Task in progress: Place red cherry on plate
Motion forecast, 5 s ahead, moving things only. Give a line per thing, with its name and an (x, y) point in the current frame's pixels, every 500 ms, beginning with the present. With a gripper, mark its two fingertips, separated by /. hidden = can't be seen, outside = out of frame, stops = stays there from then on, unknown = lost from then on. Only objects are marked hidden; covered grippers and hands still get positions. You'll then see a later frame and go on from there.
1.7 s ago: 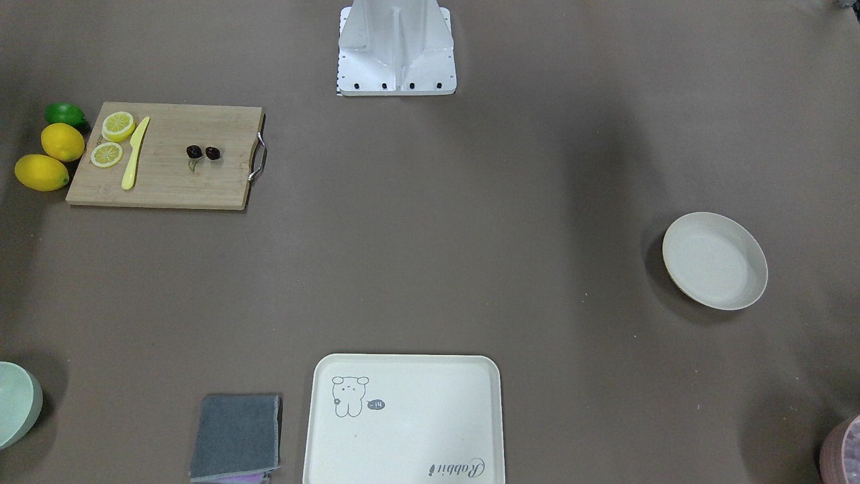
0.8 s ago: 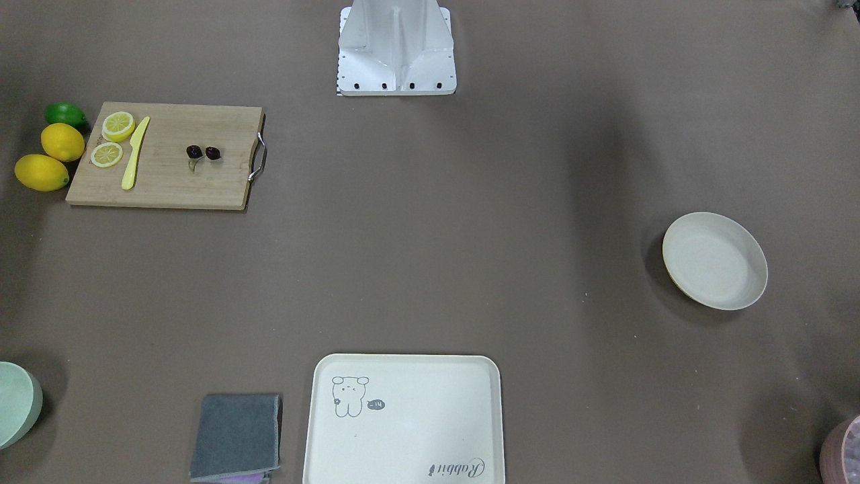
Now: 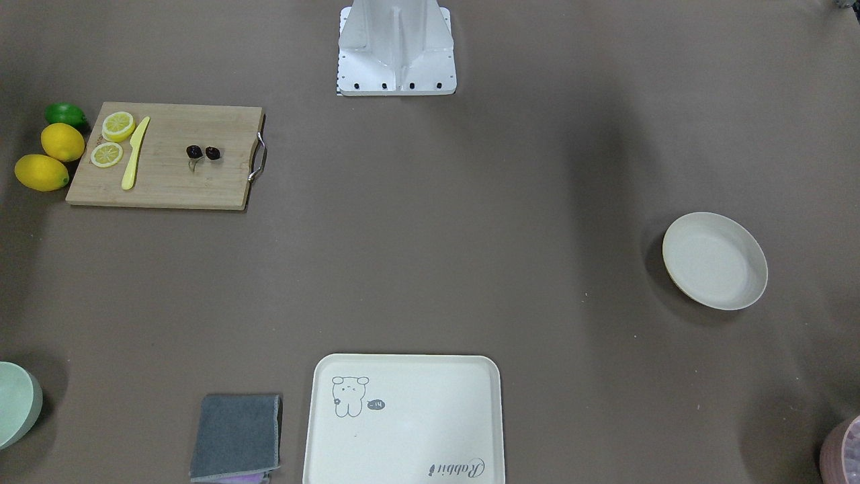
robot's left gripper: outside outside outside outside outside outside/(859, 201) (835, 263)/(787, 251) (781, 267)/(737, 256) (776, 265)/(737, 256) (767, 270)/(739, 264) (753, 272)/(748, 271)

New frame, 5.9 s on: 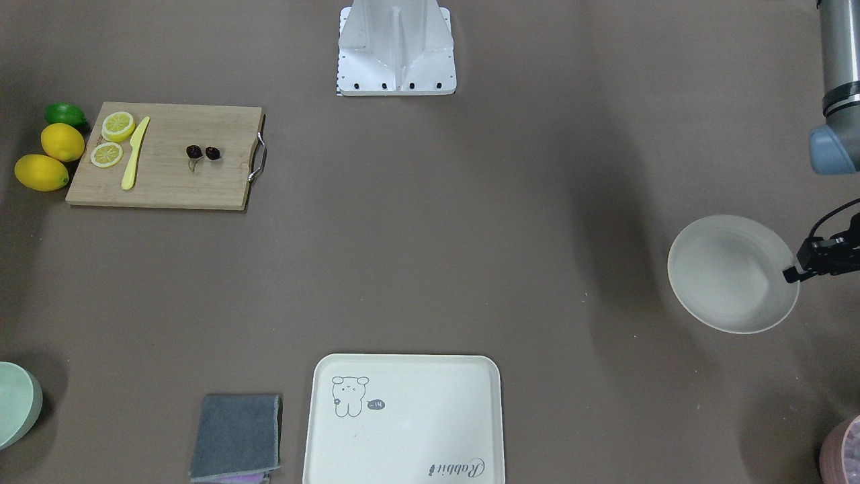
round cream plate: (734, 274) (614, 263) (485, 236) (412, 220) (399, 218) stops
robot's left gripper: (782, 278)/(780, 278) (676, 267)/(674, 267) (517, 226)/(514, 226) (449, 216)/(447, 216) (445, 213)/(443, 213) (449, 214)/(444, 214) (479, 222)/(442, 222) (526, 255)/(482, 251) (541, 262)/(496, 257) stops
robot's right gripper: outside outside outside outside outside (66, 187)/(13, 190) (153, 182)/(104, 184) (202, 167)/(156, 173) (206, 155)/(160, 164) (224, 149)/(180, 157) (220, 155)/(181, 161)

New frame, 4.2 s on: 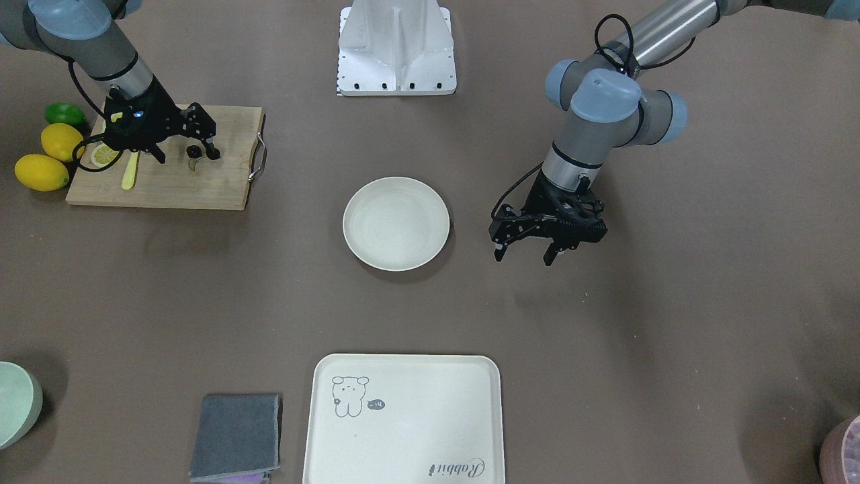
pair of dark red cherries: (203, 155) hidden hidden hidden hidden hidden hidden hidden (395, 216) stops
robot's left gripper: (542, 262)/(497, 257) (542, 262)/(497, 257) (542, 262)/(497, 257) (541, 262)/(496, 257) (542, 262)/(497, 257) (561, 268)/(515, 264) (674, 292)/(624, 286) (826, 274)/(771, 271) outside outside outside
robot's right gripper: (212, 153)/(167, 161) (226, 150)/(182, 157) (215, 159)/(186, 163) (203, 161)/(193, 163) (220, 165)/(210, 166) (299, 171)/(288, 172) (363, 198)/(352, 199) (393, 225)/(383, 226) (417, 222)/(394, 224) (409, 225)/(357, 227) (205, 222)/(140, 227)

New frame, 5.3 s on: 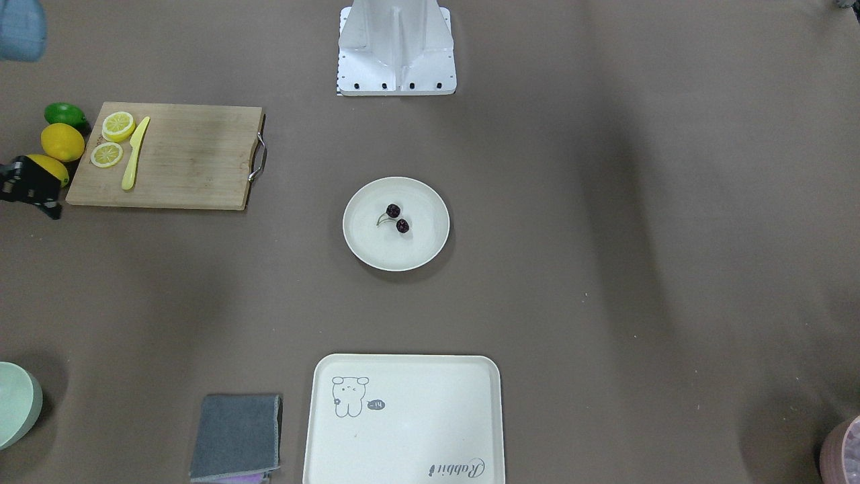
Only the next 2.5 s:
robot's right gripper: (57, 215)/outside outside outside outside stops

